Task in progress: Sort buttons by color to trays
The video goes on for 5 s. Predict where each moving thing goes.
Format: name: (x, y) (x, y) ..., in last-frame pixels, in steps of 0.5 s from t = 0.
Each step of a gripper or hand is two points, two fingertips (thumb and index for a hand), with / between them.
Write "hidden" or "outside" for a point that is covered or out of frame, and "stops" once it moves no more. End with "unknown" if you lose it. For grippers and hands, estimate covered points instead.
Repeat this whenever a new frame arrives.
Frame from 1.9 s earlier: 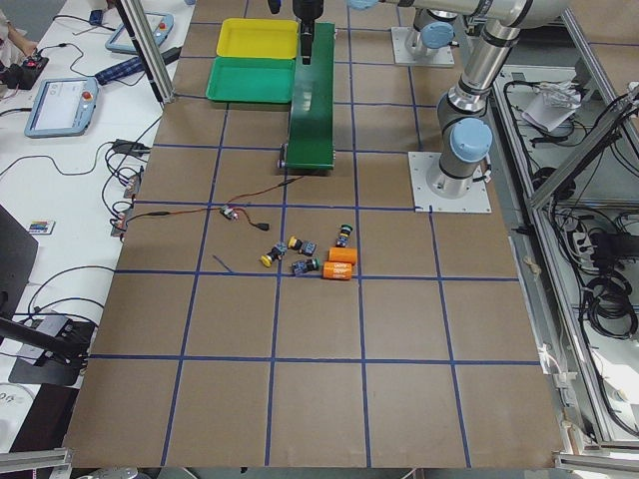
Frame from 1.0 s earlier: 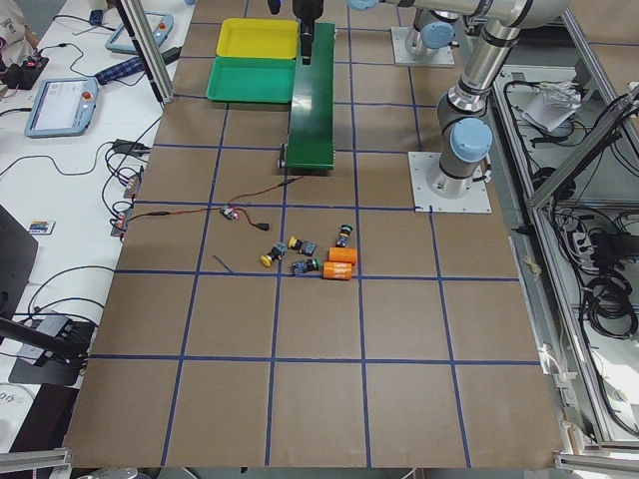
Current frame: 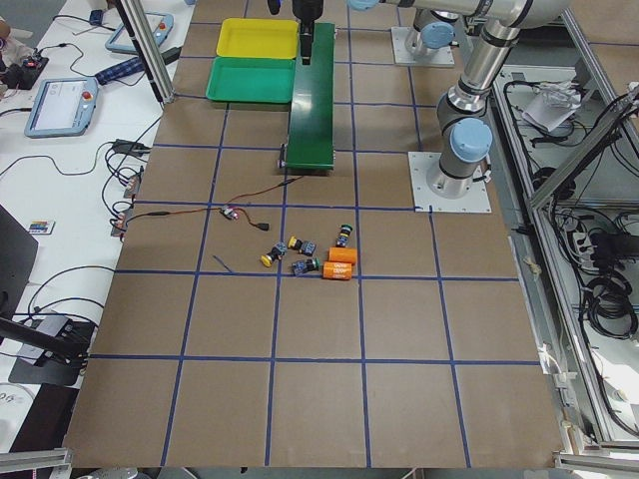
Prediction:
human hand: (7, 39)/(4, 44) (19, 44)/(16, 49) (31, 49)/(28, 54) (36, 51)/(34, 57) stops
robot's left gripper: (306, 65)/(308, 44) (306, 65)/(308, 44) (306, 65)/(308, 44) (302, 79)/(303, 57) (291, 135)/(293, 110) (303, 208)/(308, 183) (317, 236)/(328, 213) (323, 242)/(339, 221) (317, 240)/(332, 219) (320, 259)/(328, 234) (329, 278)/(333, 251)

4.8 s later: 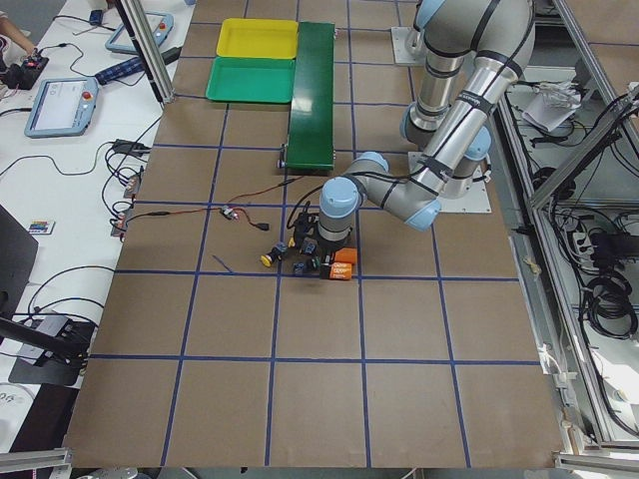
orange cylinder with white lettering: (337, 270) (337, 271) (337, 272) (337, 272) (336, 272) (334, 272) (315, 239) (306, 199) (302, 160) (299, 130) (303, 129)
robot's left gripper: (325, 273)/(330, 246) (332, 282)/(335, 254) (333, 287)/(335, 259) (333, 289)/(335, 261) (334, 289)/(336, 265) (332, 283)/(334, 268) (311, 251)/(317, 236) (289, 197)/(301, 186) (283, 156)/(296, 149) (297, 132)/(311, 128) (315, 125)/(329, 123)

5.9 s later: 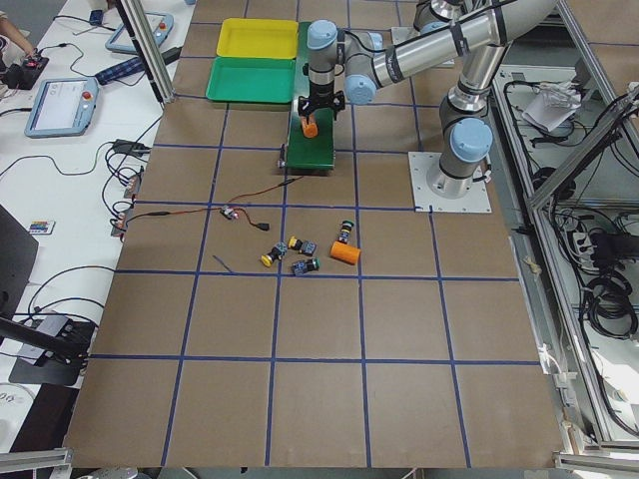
orange cylinder with white lettering: (310, 126) (304, 122) (309, 118) (315, 114) (313, 111) (311, 109) (311, 106) (312, 102) (312, 99) hidden hidden
plain orange cylinder: (344, 253) (344, 253) (344, 253) (344, 253) (345, 255) (345, 256) (340, 249) (328, 221) (306, 163) (308, 134) (315, 117)
robot's left gripper: (309, 124)/(334, 120) (304, 155)/(328, 145) (314, 201)/(332, 182) (328, 244)/(339, 219) (332, 262)/(345, 238) (336, 261)/(345, 245) (338, 260)/(345, 246) (315, 228)/(326, 217) (295, 164)/(309, 157) (301, 123)/(315, 120) (310, 119)/(323, 116)

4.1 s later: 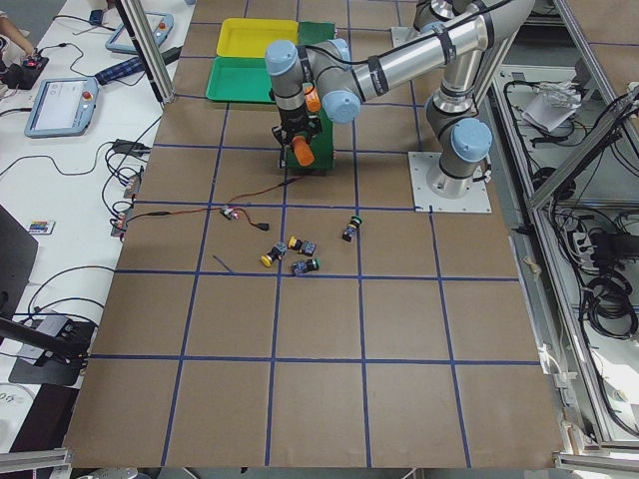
orange cylinder with white lettering: (312, 98) hidden hidden hidden hidden hidden (313, 80) (313, 77) (314, 74) (315, 71) (315, 69)
plain orange cylinder: (302, 151) (310, 130) (314, 117) (311, 119) (309, 120) (312, 115) (315, 110) (313, 107) (313, 104) (313, 101) (313, 97)
robot's left gripper: (294, 151)/(309, 146) (304, 120)/(318, 117) (310, 120)/(324, 117) (304, 116)/(328, 111) (301, 149)/(324, 137) (317, 197)/(340, 184) (325, 214)/(348, 202) (334, 227)/(358, 214) (339, 229)/(367, 225) (340, 223)/(367, 225) (340, 222)/(366, 226)

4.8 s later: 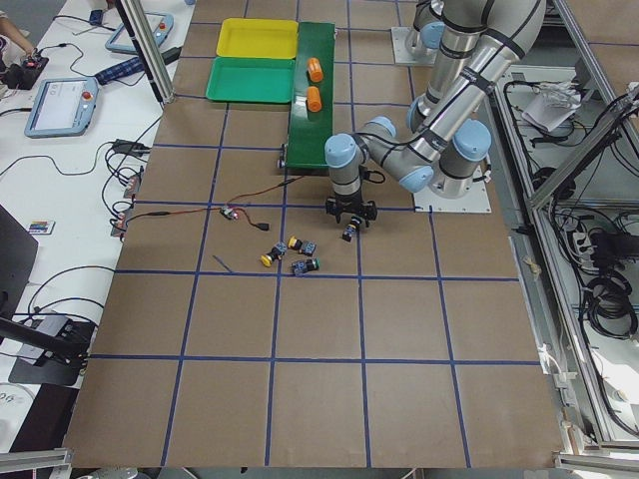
orange cylinder with white lettering: (315, 70) (315, 67) (315, 64) (315, 61) (315, 58) hidden hidden hidden (316, 48) (316, 45) (316, 43)
plain orange cylinder: (313, 99) (313, 96) (313, 92) (314, 89) (315, 85) hidden hidden hidden (315, 75) (315, 72) (315, 69)
green push button: (351, 229) (347, 228) (343, 227) (331, 186) (316, 136) (314, 117) hidden hidden hidden hidden (318, 103)
robot's left gripper: (341, 222)/(367, 225) (343, 228)/(367, 231) (345, 230)/(355, 231) (316, 198)/(326, 197) (305, 135)/(315, 133) (312, 116)/(321, 113) (307, 118)/(326, 114) (290, 143)/(315, 134) (295, 199)/(316, 182) (299, 232)/(318, 212) (299, 251)/(316, 231)

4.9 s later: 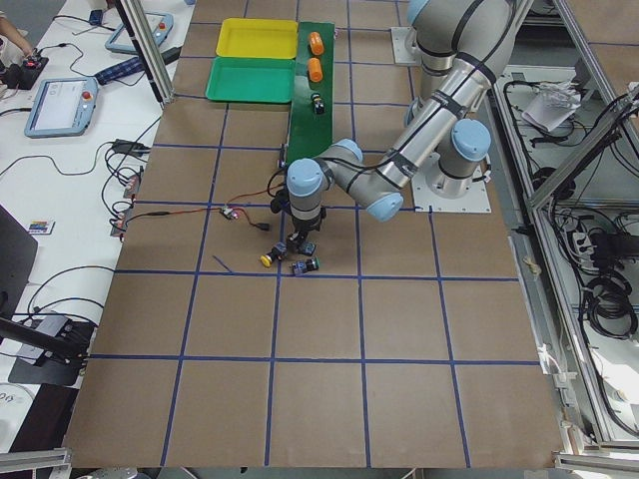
orange cylinder with white lettering: (316, 43) (316, 40) (316, 38) (316, 36) (316, 33) (316, 31) (316, 28) hidden hidden hidden hidden
plain orange cylinder: (315, 70) (315, 67) (315, 64) hidden hidden hidden hidden hidden (316, 47) stops
green push button: (318, 104) (318, 101) (318, 97) (318, 95) (318, 92) hidden hidden hidden (318, 79) stops
yellow push button: (302, 245) (299, 239) (296, 233) (297, 199) (302, 141) hidden hidden hidden (313, 103) stops
robot's left gripper: (299, 250)/(316, 230) (300, 253)/(315, 235) (301, 246)/(309, 237) (287, 204)/(297, 198) (297, 141)/(308, 139) (316, 109)/(327, 109) (305, 116)/(327, 115) (292, 173)/(317, 162) (288, 225)/(308, 206) (299, 269)/(308, 243) (302, 284)/(308, 259)
robot's right gripper: outside outside (315, 6)/(335, 0) (312, 15)/(333, 10) (309, 15)/(330, 11) (308, 16)/(330, 12) (307, 28)/(328, 24) (307, 39)/(329, 35) (307, 47)/(329, 42) (307, 58)/(328, 52) (308, 68)/(329, 62)

